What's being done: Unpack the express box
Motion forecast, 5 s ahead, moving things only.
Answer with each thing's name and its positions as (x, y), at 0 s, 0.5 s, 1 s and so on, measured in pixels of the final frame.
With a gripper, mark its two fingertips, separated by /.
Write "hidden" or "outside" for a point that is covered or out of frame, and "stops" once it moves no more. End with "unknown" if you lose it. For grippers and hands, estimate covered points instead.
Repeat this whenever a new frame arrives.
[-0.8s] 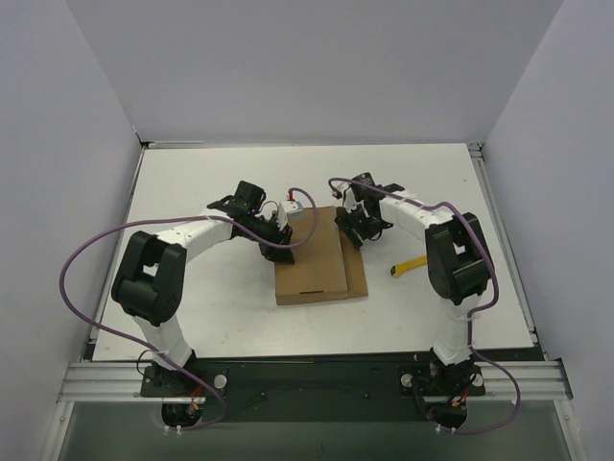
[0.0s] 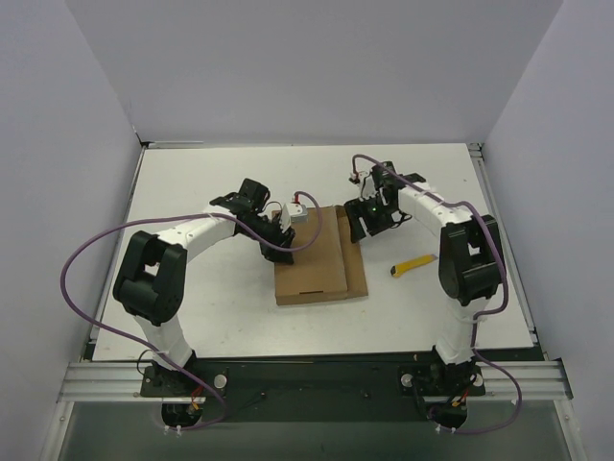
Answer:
brown cardboard box: (319, 255) (317, 255) (324, 244) (336, 227) (346, 212) (341, 213) (343, 216) (344, 223) (340, 231) stops
pale green case: hidden hidden hidden hidden hidden (338, 223) (330, 228) (321, 233) (314, 235) stops
robot's left gripper: (291, 256)/(293, 264) (290, 258)/(292, 265) (287, 256)/(289, 263) (277, 253)/(280, 260) (268, 199)/(272, 206) (326, 208)/(326, 209) (295, 211)/(295, 212) (292, 211)/(293, 214) (285, 218)/(287, 221) (252, 242)/(263, 246) (254, 251)/(265, 255)
robot's right gripper: (353, 242)/(368, 236) (343, 251)/(353, 251) (348, 249)/(348, 249) (357, 190)/(357, 190) (356, 195)/(356, 195) (352, 193)/(352, 193) (374, 188)/(374, 188) (410, 171)/(426, 171) (319, 194)/(336, 183) (303, 227)/(327, 222) (297, 231)/(322, 224)

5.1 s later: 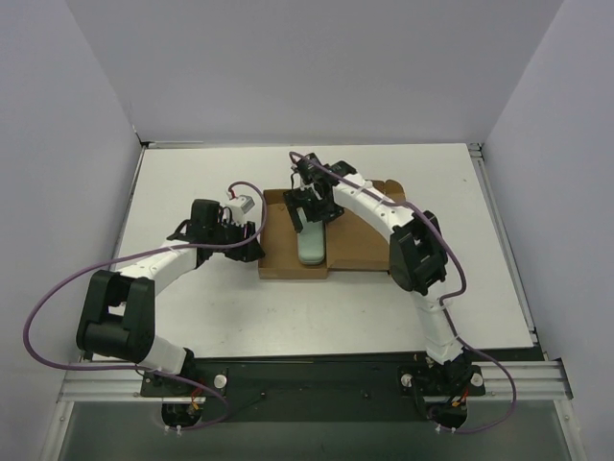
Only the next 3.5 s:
pale green case: (311, 235) (307, 235) (308, 236) (316, 238) (322, 236) (340, 221) (468, 225) (453, 255)
robot's left gripper: (254, 251)/(265, 255) (252, 247)/(261, 251) (249, 256)/(249, 256) (278, 268)/(278, 268) (276, 265)/(276, 265) (269, 240)/(269, 240) (269, 234)/(269, 234) (263, 239)/(268, 241)
robot's right gripper: (296, 233)/(322, 224) (293, 236)/(316, 224) (289, 233)/(312, 220) (298, 240)/(322, 227) (311, 238)/(320, 232) (326, 206)/(335, 201) (460, 222)/(473, 222) (444, 235)/(475, 229)

